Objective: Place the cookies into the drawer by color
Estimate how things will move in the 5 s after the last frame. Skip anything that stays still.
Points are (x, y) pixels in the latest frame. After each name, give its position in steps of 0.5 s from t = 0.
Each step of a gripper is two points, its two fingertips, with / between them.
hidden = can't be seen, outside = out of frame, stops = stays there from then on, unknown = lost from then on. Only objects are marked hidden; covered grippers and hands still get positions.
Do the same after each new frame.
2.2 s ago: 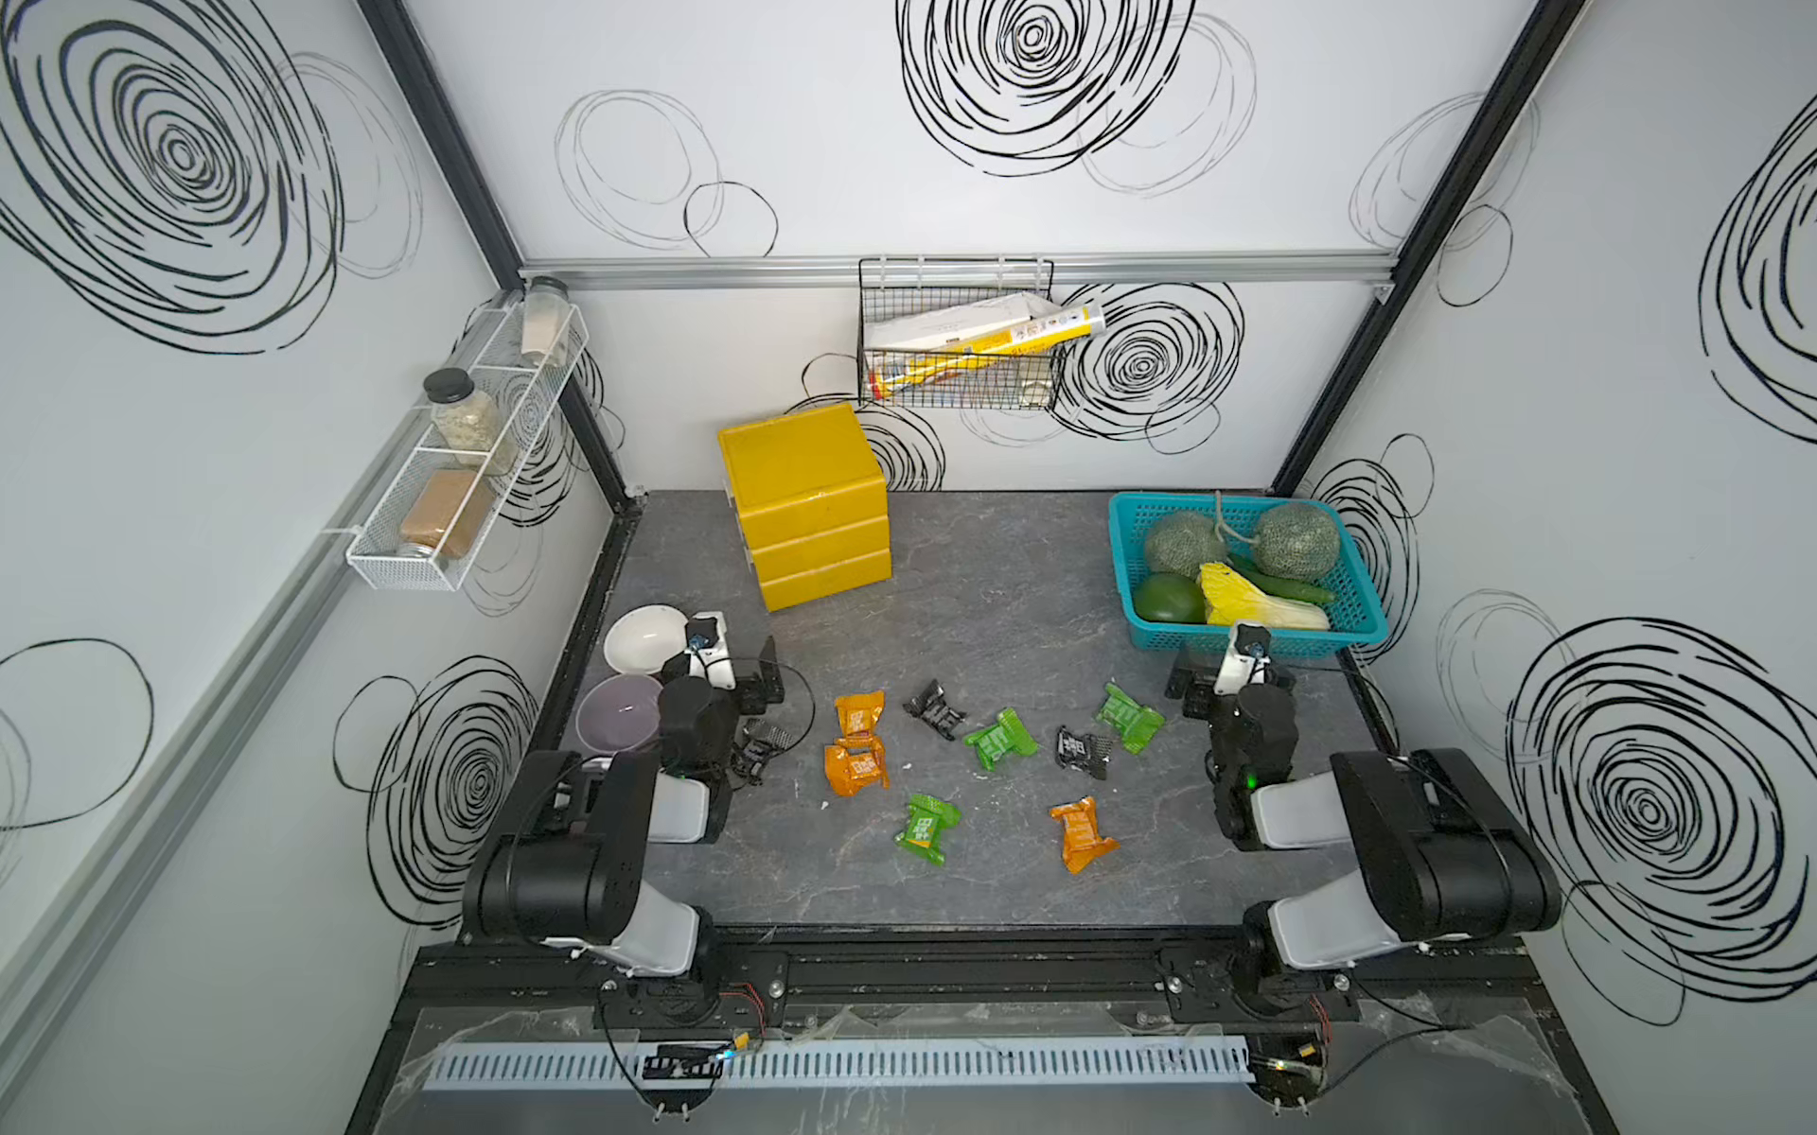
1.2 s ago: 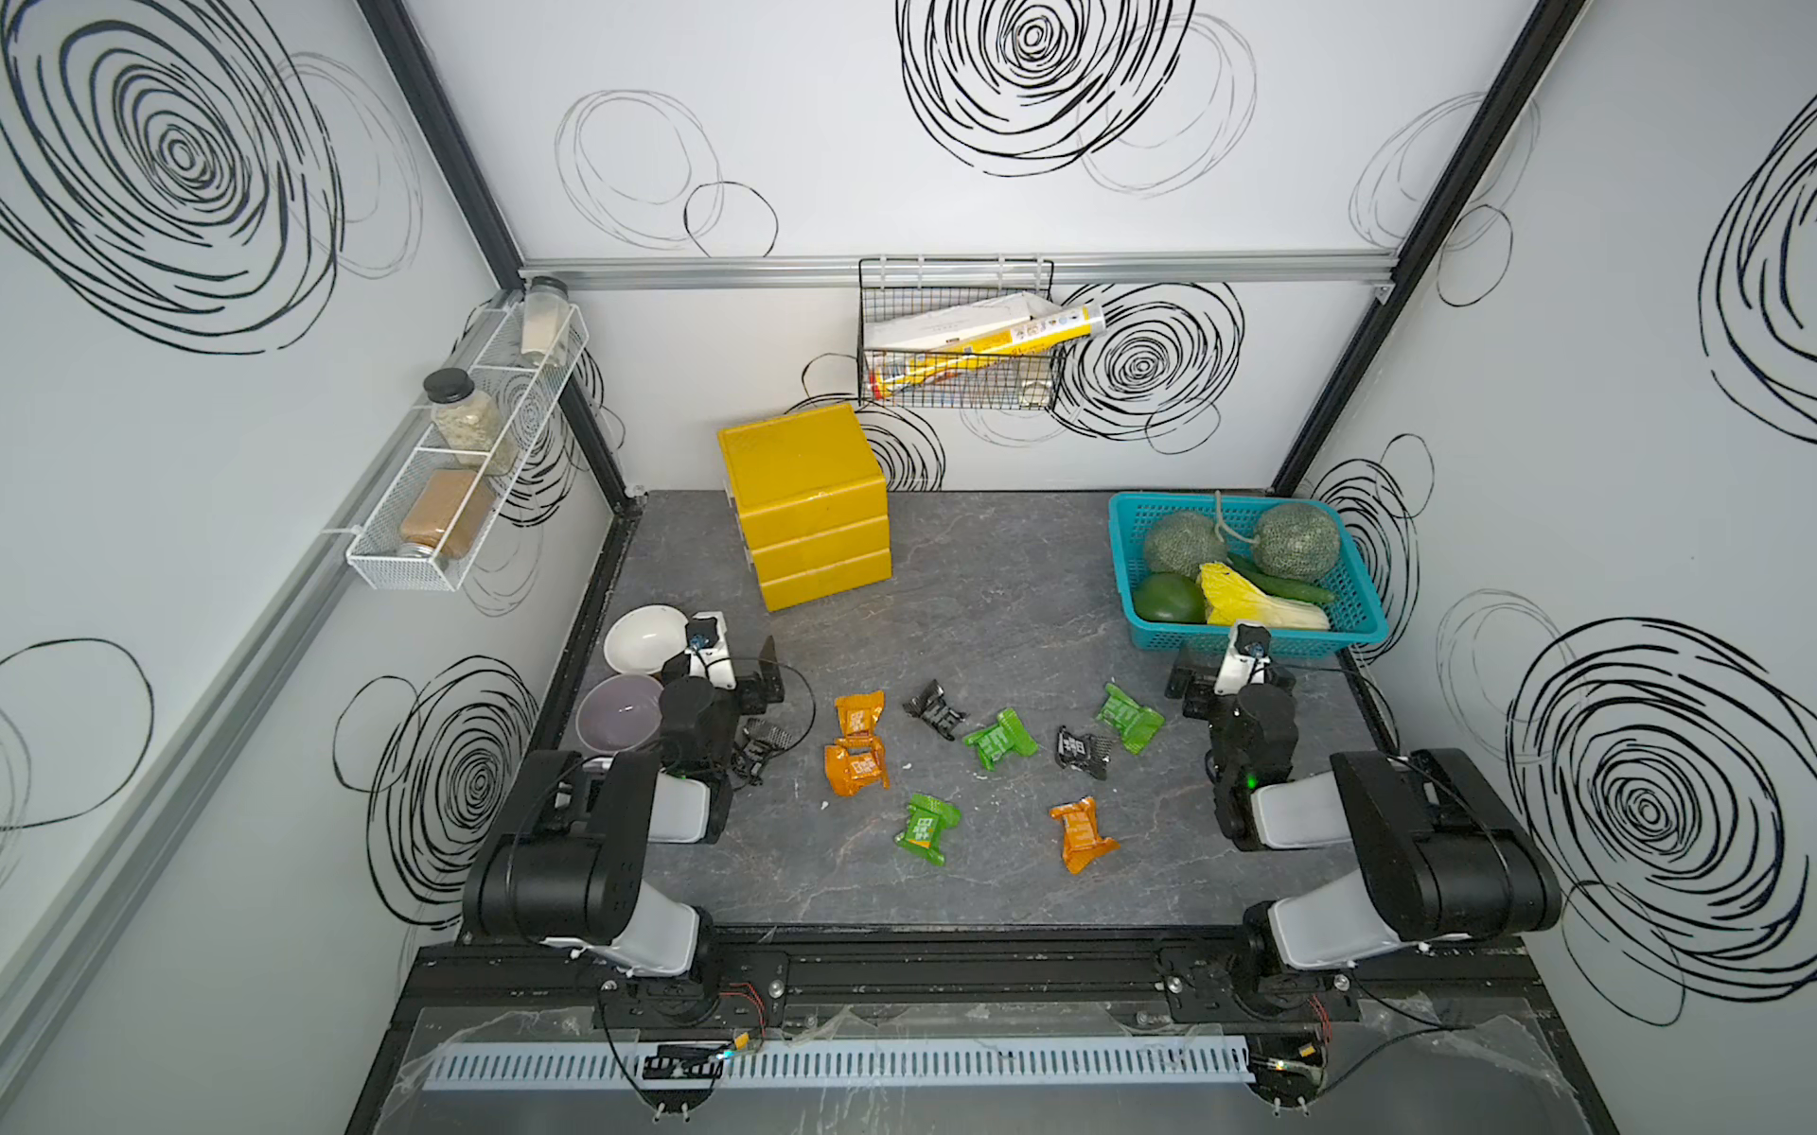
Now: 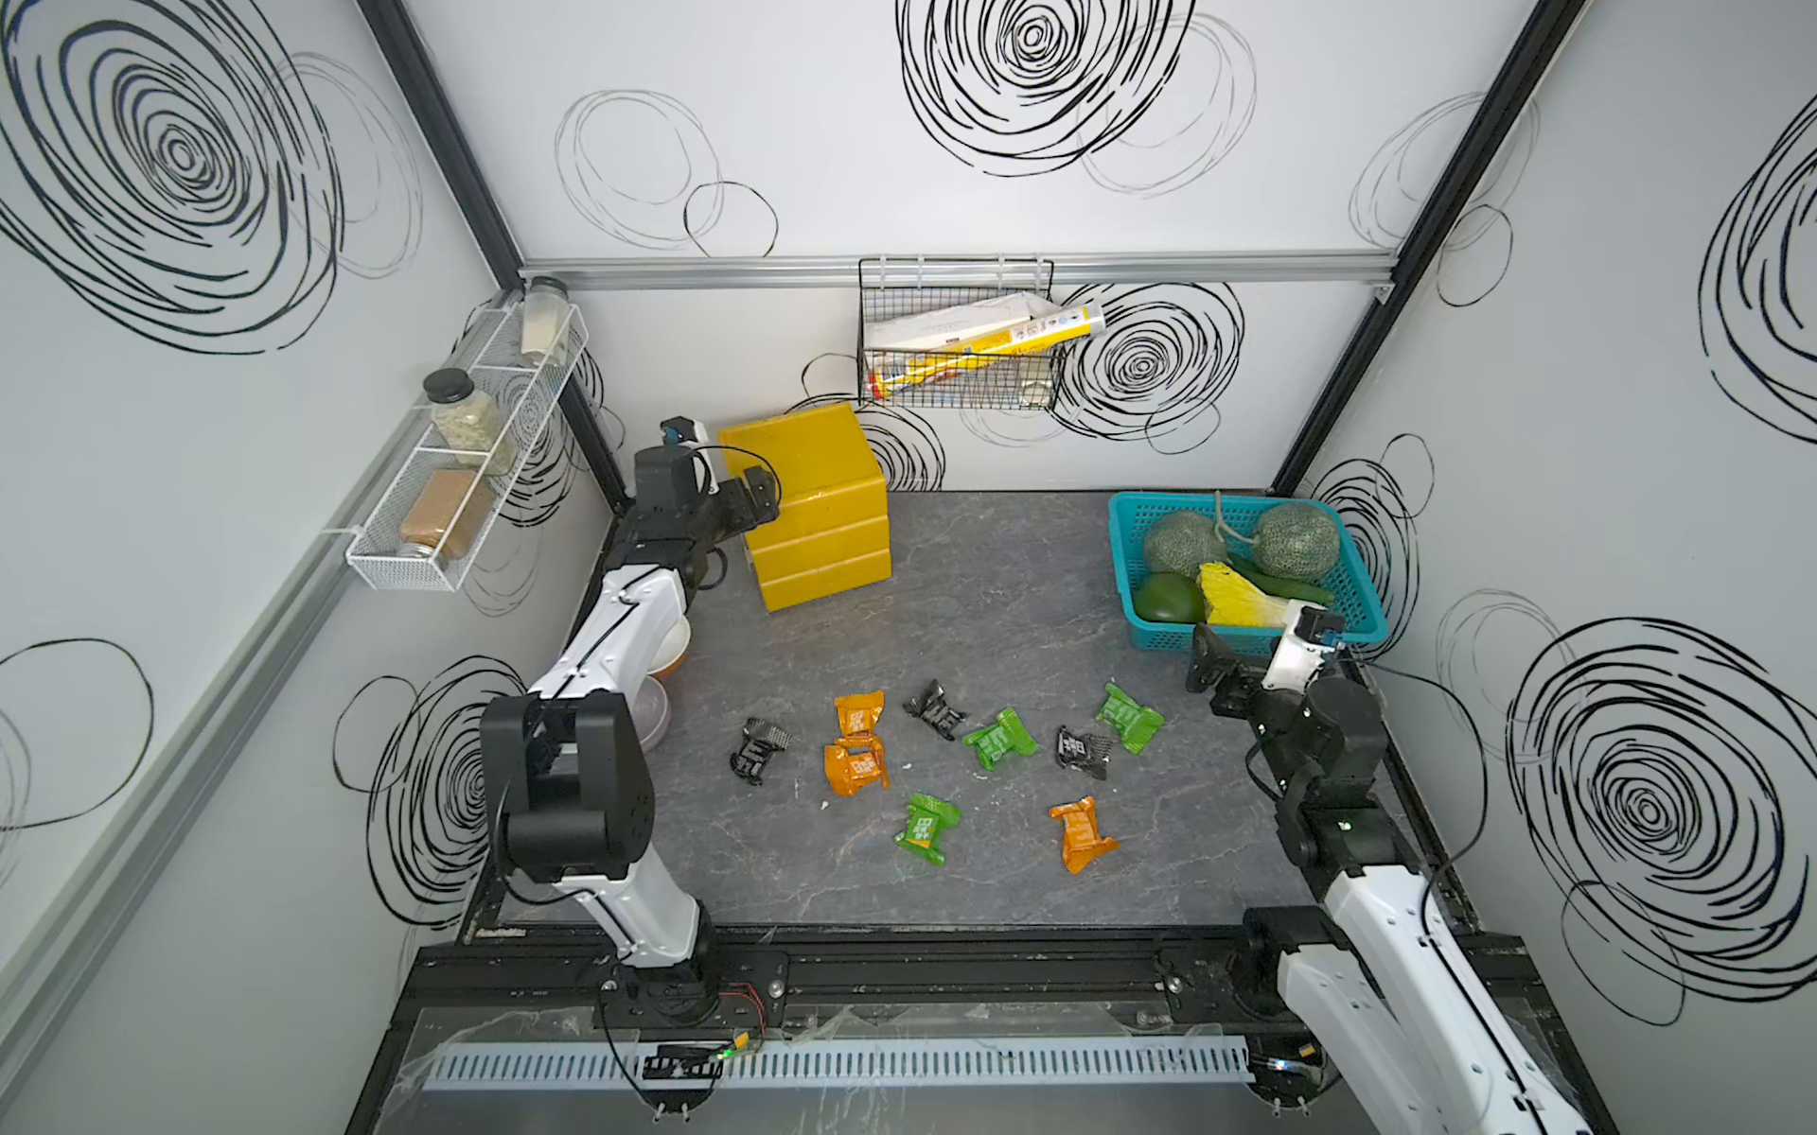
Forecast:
yellow drawer cabinet: (809, 505) (829, 505) (855, 505) (855, 505) (856, 506) (860, 510) (896, 523) (929, 533) (953, 544) stops
yellow drawer with white tab: (806, 477) (828, 477) (855, 477) (855, 477) (856, 478) (860, 482) (897, 496) (931, 507) (953, 518) stops
robot's left gripper: (708, 496)/(770, 478) (748, 503)/(804, 484) (825, 515)/(882, 503) (723, 420)/(781, 400) (754, 433)/(800, 413) (784, 472)/(824, 453) (839, 505)/(879, 490) (854, 516)/(891, 500) (888, 550)/(928, 536) (874, 556)/(920, 539) (826, 545)/(877, 528)
robot's right gripper: (1196, 627)/(1270, 640) (1188, 636)/(1260, 649) (1180, 641)/(1251, 652) (1174, 644)/(1243, 654) (1166, 645)/(1234, 654) (1123, 622)/(1177, 624) (1021, 533)/(1062, 540) (973, 505)/(1005, 514) (988, 522)/(1022, 526) (1009, 520)/(1055, 518) (1029, 564)/(1080, 563)

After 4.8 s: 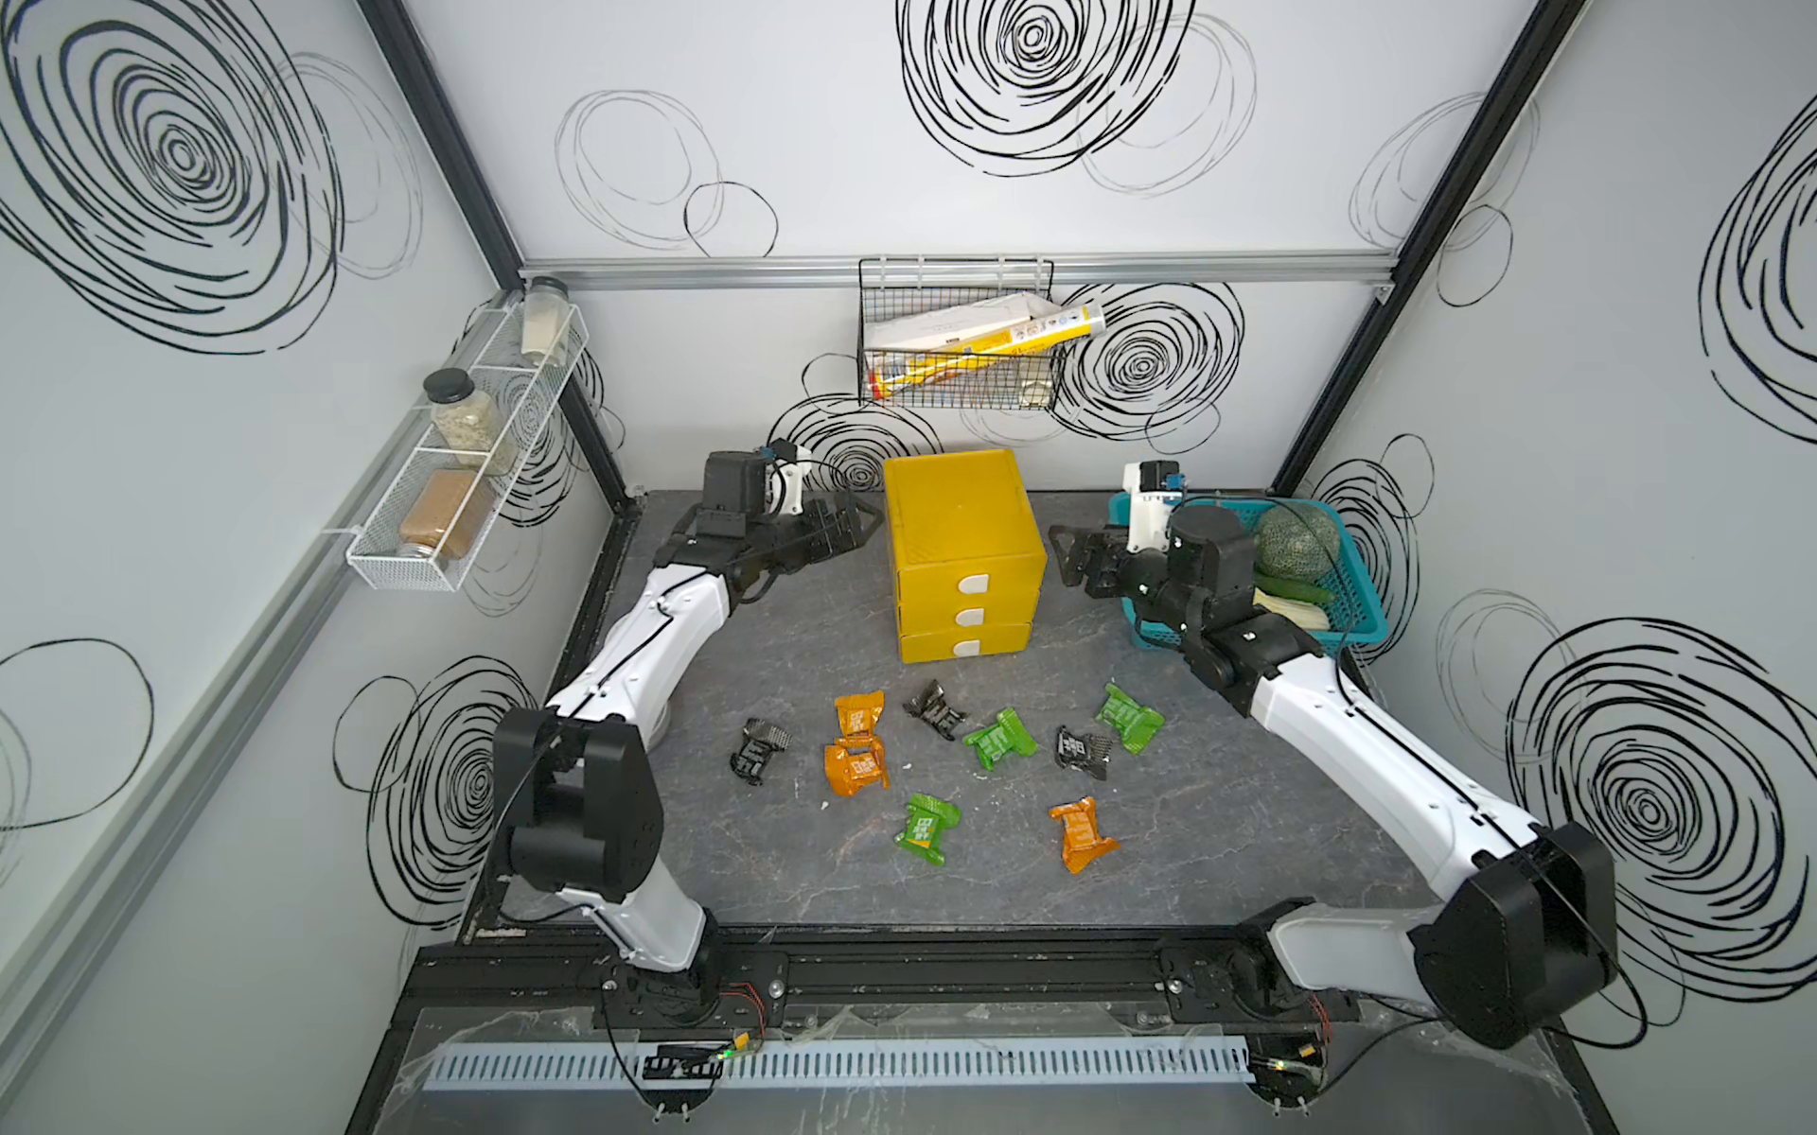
yellow drawer with white tab: (962, 528) (962, 528) (962, 528) (960, 522) (960, 516) (962, 517) (963, 524) (970, 546) (973, 558) (975, 567) (977, 573)
robot's left gripper: (833, 537)/(882, 517) (813, 570)/(867, 560) (809, 558)/(865, 552) (865, 523)/(923, 525) (879, 526)/(922, 525) (884, 522)/(924, 521) (885, 520)/(925, 520) (886, 521)/(926, 520) (887, 521)/(927, 520) (881, 522)/(927, 520) (862, 527)/(923, 524)
robot's right gripper: (1049, 531)/(1100, 530) (980, 598)/(1033, 596) (952, 585)/(1002, 588) (953, 579)/(994, 579) (955, 574)/(990, 572) (957, 571)/(984, 569) (961, 577)/(987, 575) (974, 601)/(1000, 599) (981, 624)/(1008, 621) (974, 647)/(1014, 642) (988, 688)/(1039, 675)

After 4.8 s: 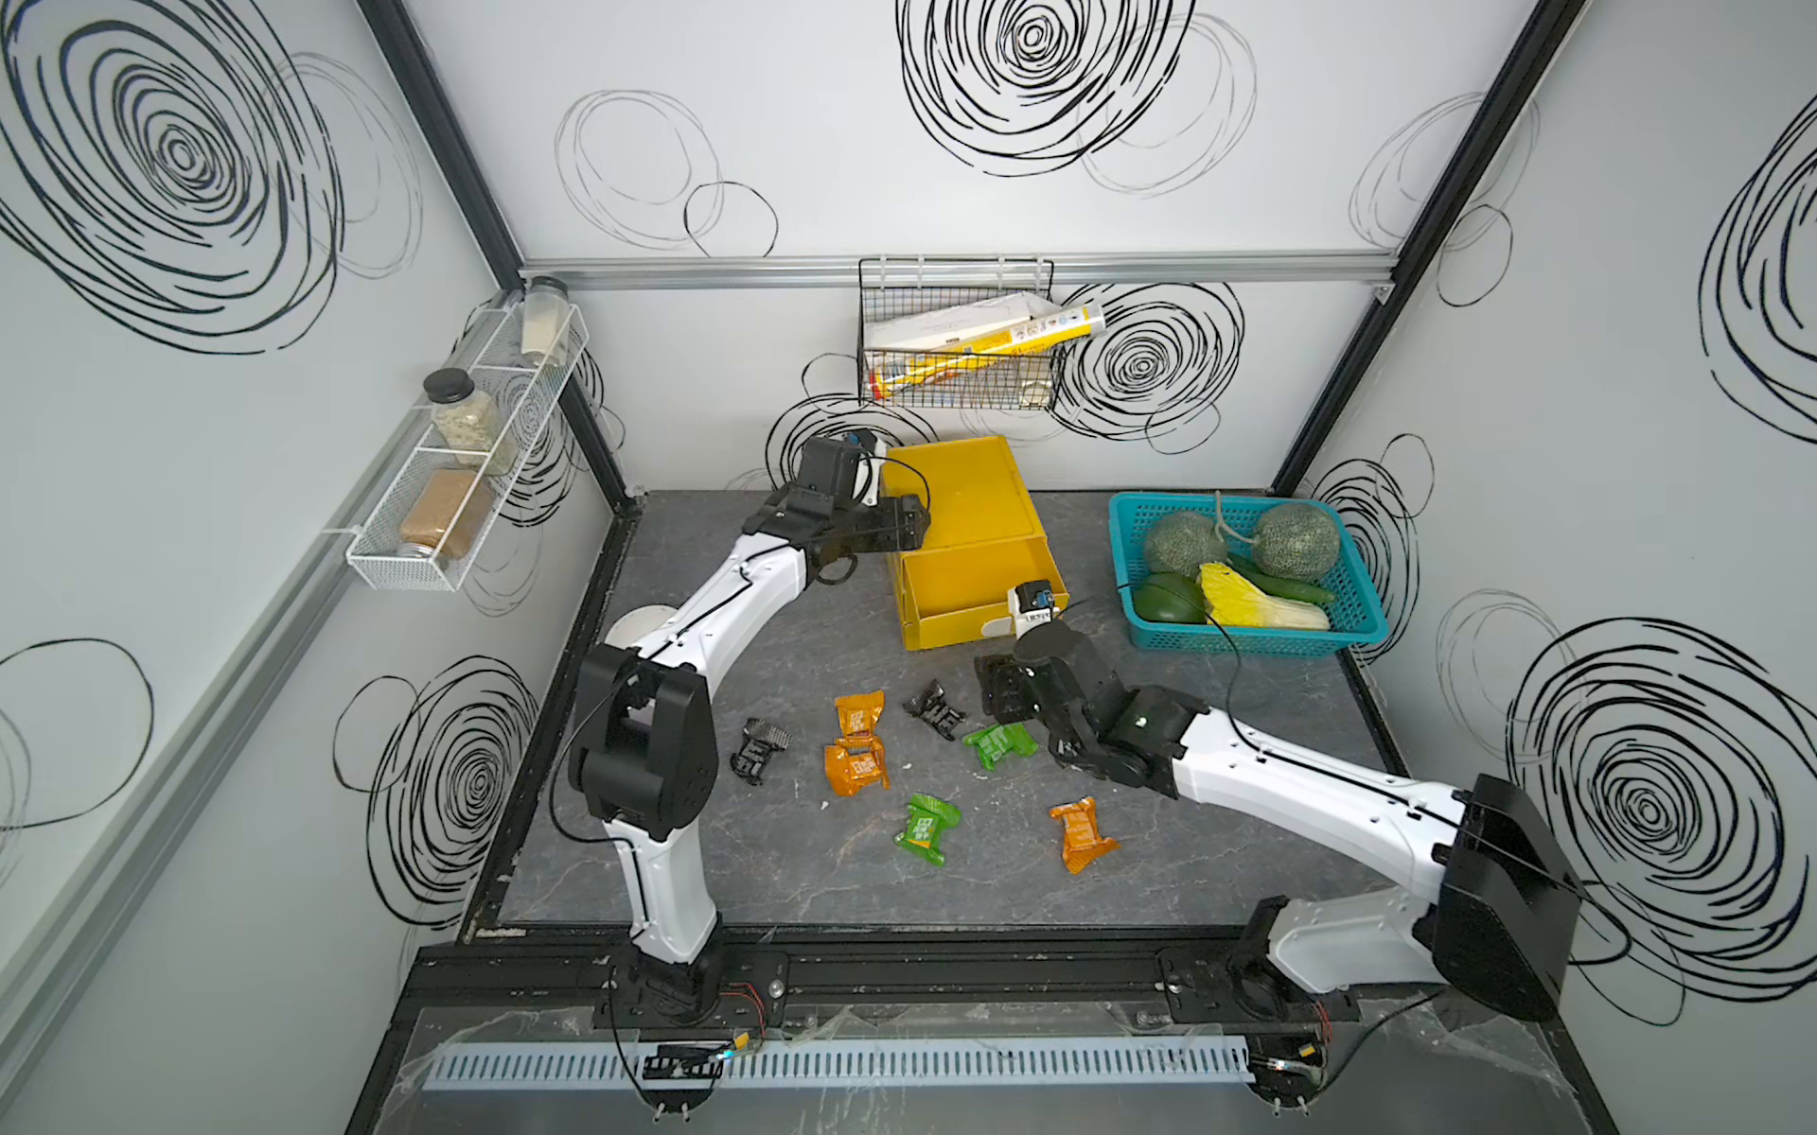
black cookie packet: (934, 709) (934, 709) (934, 709) (934, 709) (934, 709) (933, 709) (928, 710) (926, 718) (944, 712) (962, 669) (947, 595)
robot's left gripper: (874, 522)/(926, 519) (839, 527)/(906, 528) (777, 558)/(850, 568) (759, 585)/(829, 601) (772, 585)/(840, 611) (776, 585)/(843, 613) (776, 585)/(843, 614) (776, 587)/(843, 618) (788, 590)/(851, 629) stops
robot's right gripper: (976, 663)/(1023, 654) (985, 723)/(1039, 700) (962, 767)/(1011, 730) (934, 768)/(979, 727) (922, 738)/(966, 701) (917, 734)/(956, 701) (922, 731)/(939, 715) (925, 749)/(942, 732) (940, 743)/(958, 726) (961, 704)/(981, 688) (946, 617)/(970, 604)

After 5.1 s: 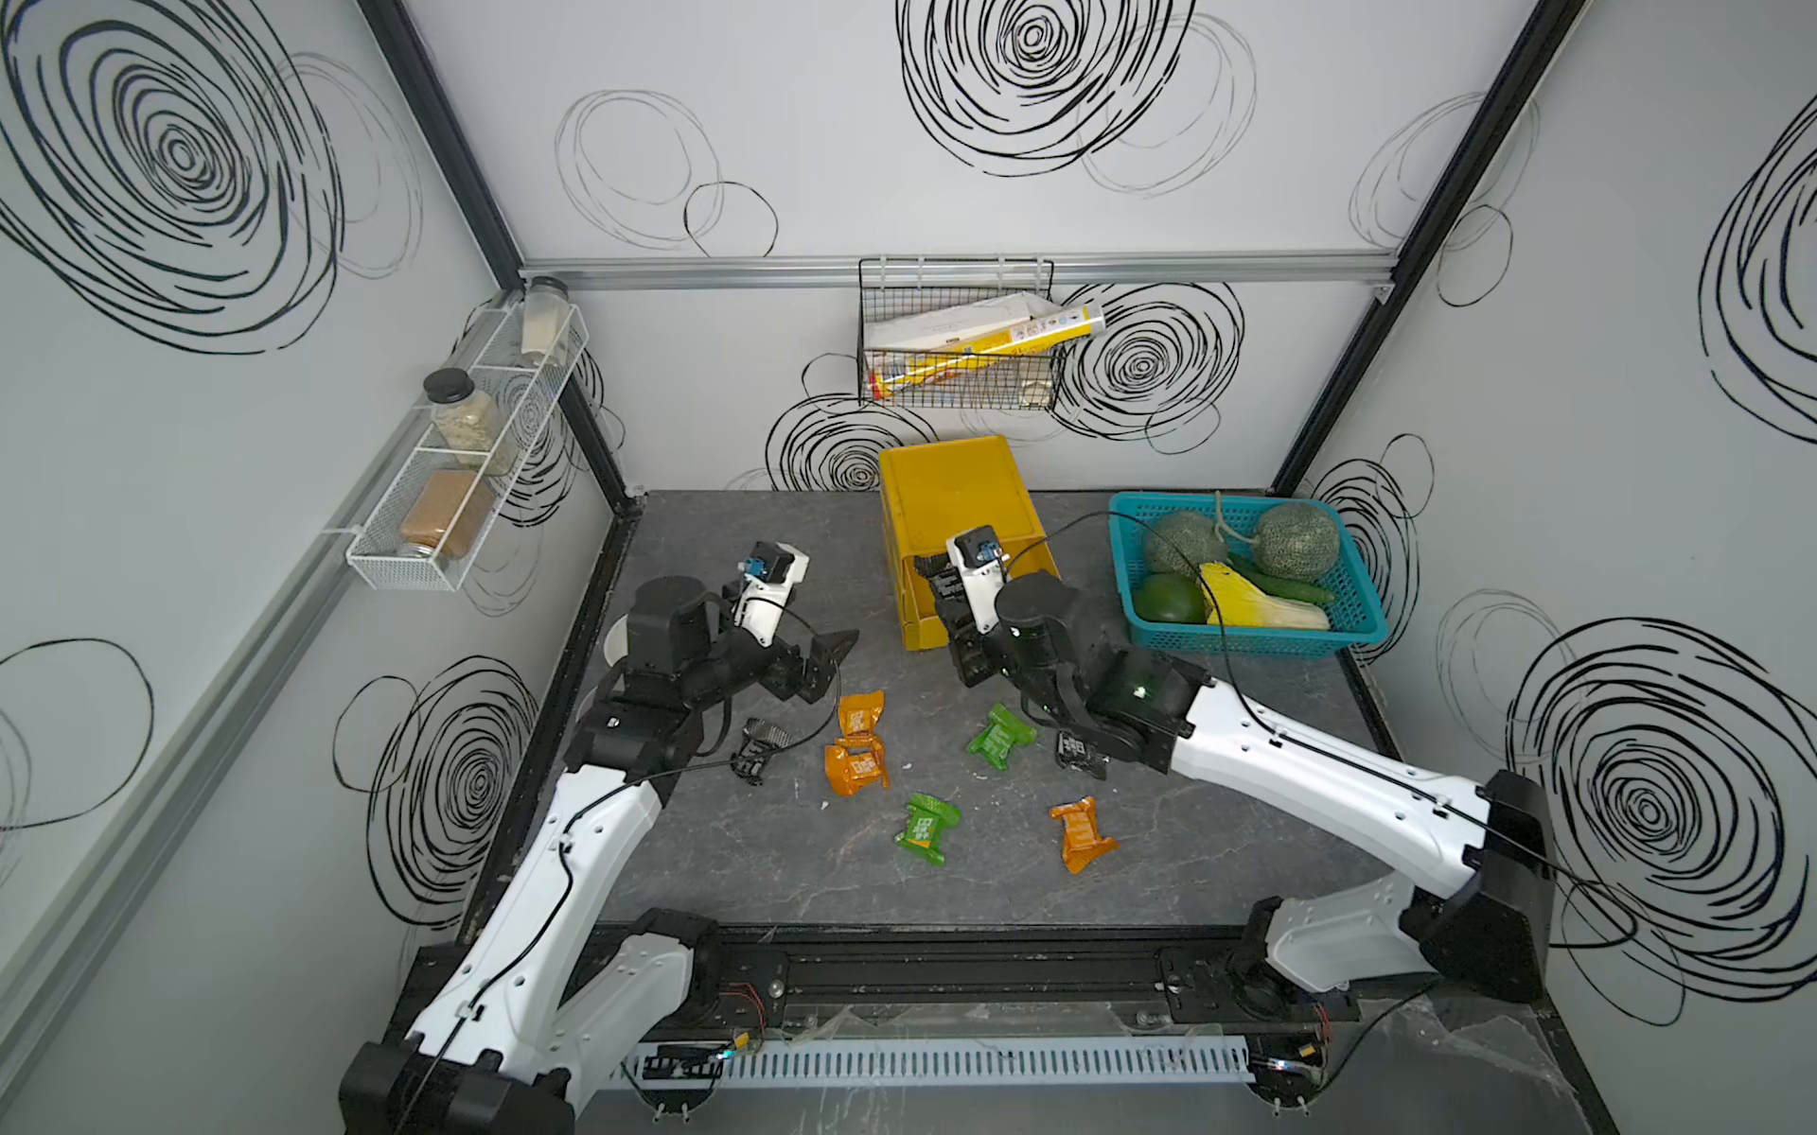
robot's right gripper: (940, 602)/(965, 590) (922, 583)/(947, 573) (917, 592)/(959, 576) (969, 608)/(1028, 590) (1037, 660)/(1117, 645) (1074, 715)/(1151, 720) (1075, 734)/(1142, 743) (1059, 734)/(1121, 740) (1054, 737)/(1101, 741) (1059, 736)/(1091, 738) (1077, 737)/(1108, 740)

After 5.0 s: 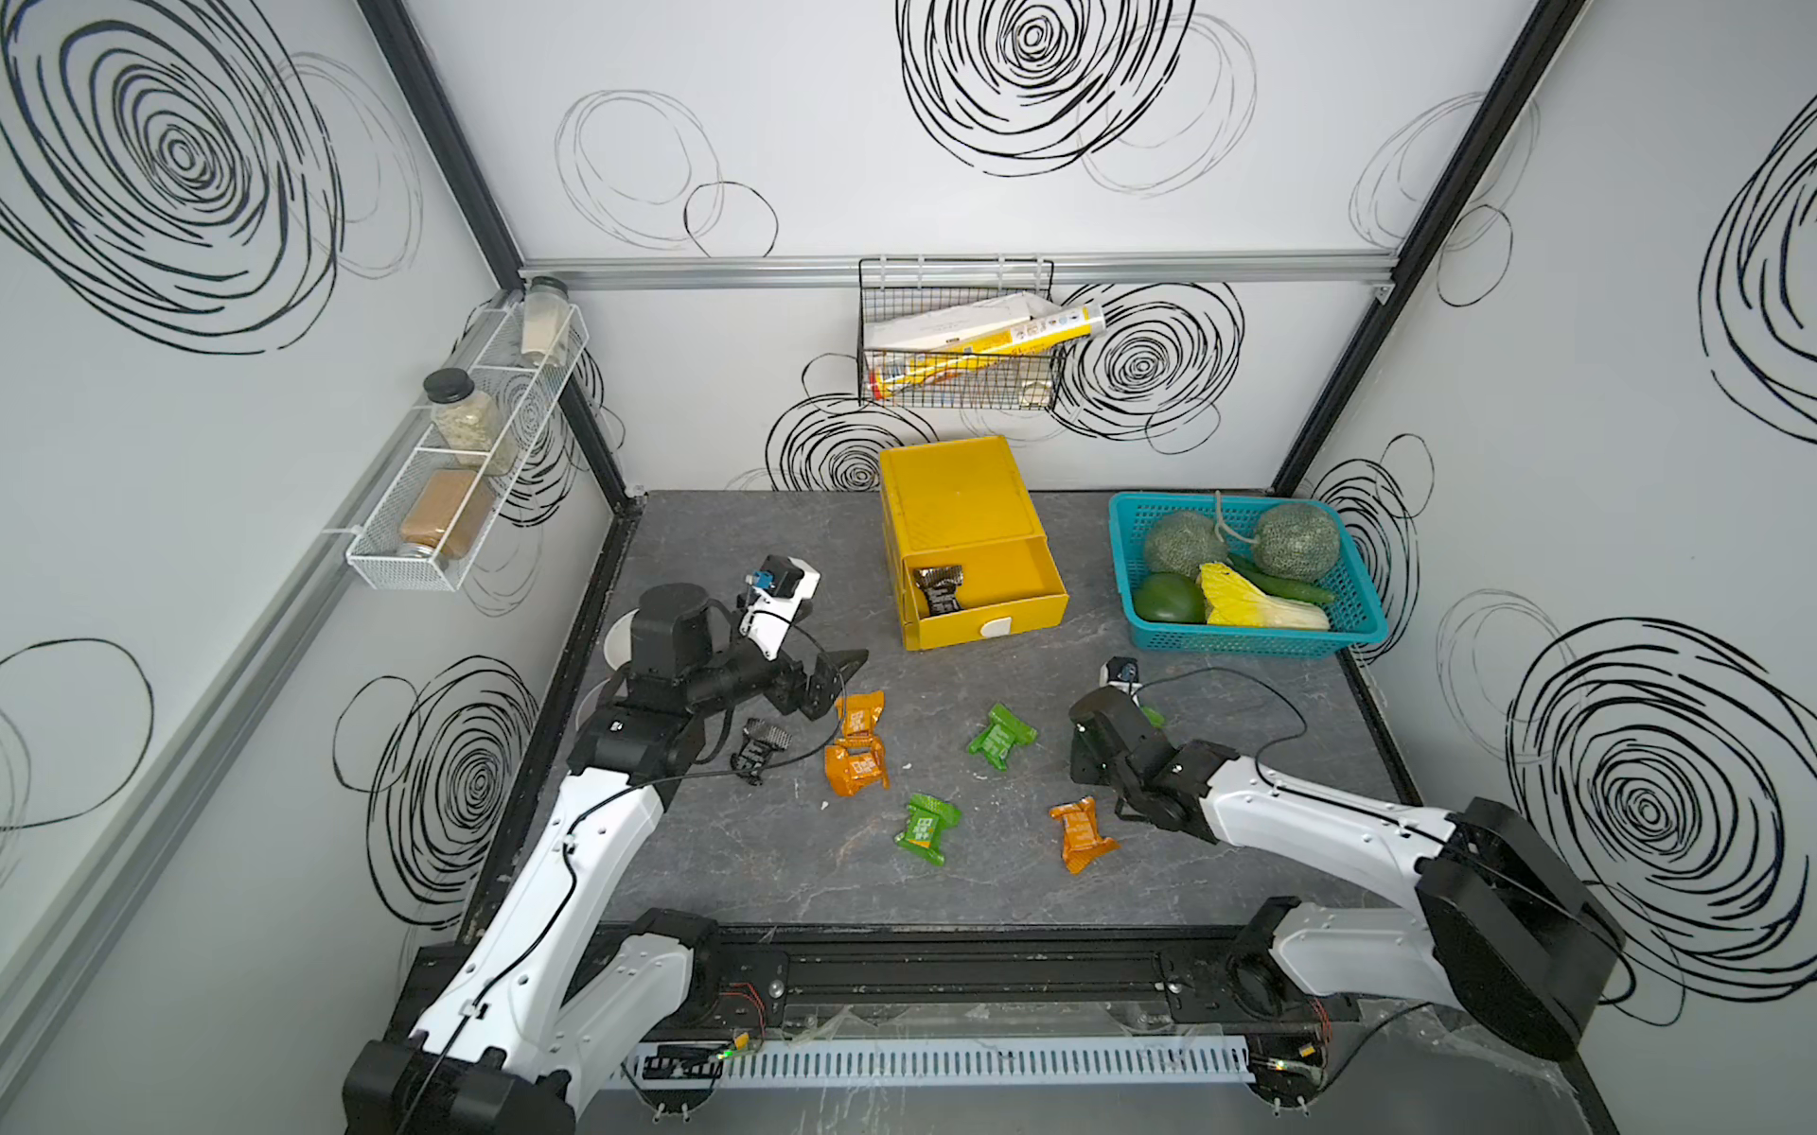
robot's left gripper: (810, 607)/(865, 654) (810, 608)/(864, 654) (809, 607)/(864, 654) (809, 607)/(864, 654) (809, 607)/(864, 655) (788, 618)/(848, 664) (752, 671)/(815, 711) (726, 723)/(787, 759) (716, 743)/(773, 772) (727, 758)/(773, 782) (744, 755)/(766, 765)
robot's right gripper: (1078, 736)/(1109, 740) (1076, 664)/(1109, 665) (1029, 566)/(1063, 563) (977, 550)/(1013, 542) (971, 551)/(1036, 538) (1022, 585)/(1100, 563) (1043, 657)/(1112, 614) (1053, 731)/(1109, 670) (1069, 792)/(1116, 716) stops

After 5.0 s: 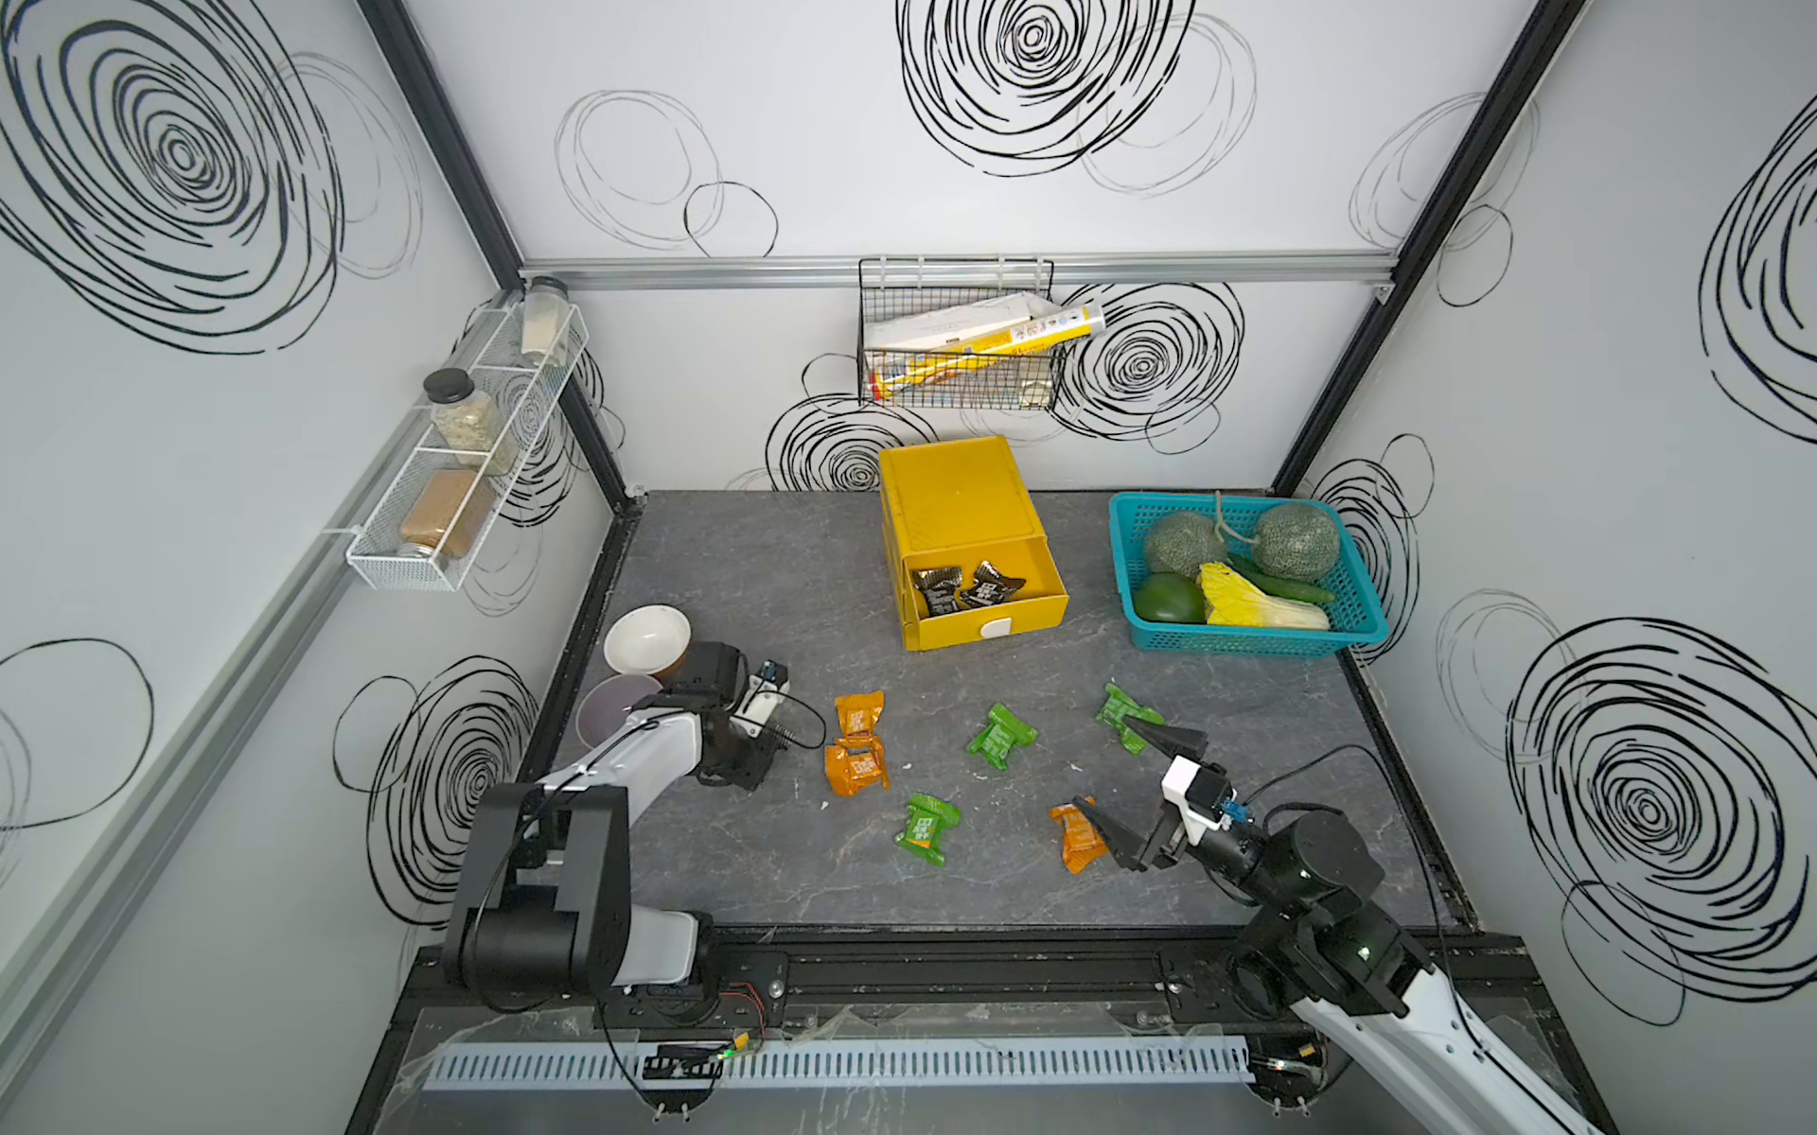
black cookie packet: (758, 746) (765, 671) (866, 565) (980, 565) (974, 582) stops
robot's left gripper: (743, 755)/(767, 766) (750, 687)/(771, 697) (859, 545)/(880, 561) (971, 544)/(989, 564) (963, 533)/(1003, 575) (938, 509)/(987, 550) (931, 483)/(975, 512) (927, 489)/(960, 508) stops
robot's right gripper: (1072, 800)/(1119, 722) (1076, 792)/(1126, 716) (1077, 788)/(1130, 714) (1078, 788)/(1130, 713) (1078, 788)/(1129, 714) (1078, 786)/(1131, 712) (1055, 766)/(1096, 704) (1033, 704)/(1070, 669) (999, 679)/(1035, 659) (999, 640)/(1029, 631) (978, 611)/(1006, 605)

